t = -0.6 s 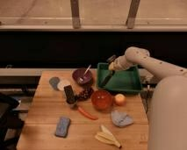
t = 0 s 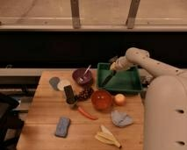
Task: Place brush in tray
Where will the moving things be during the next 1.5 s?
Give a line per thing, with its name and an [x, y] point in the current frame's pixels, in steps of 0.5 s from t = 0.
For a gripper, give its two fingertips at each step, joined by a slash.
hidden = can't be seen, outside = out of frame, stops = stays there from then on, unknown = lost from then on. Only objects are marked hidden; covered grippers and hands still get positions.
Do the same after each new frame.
black brush: [110, 73] [110, 75] [110, 76] [110, 80]
robot's right gripper: [114, 69]/[115, 69] [109, 70]/[116, 72] [106, 70]/[119, 75] [107, 69]/[119, 74]

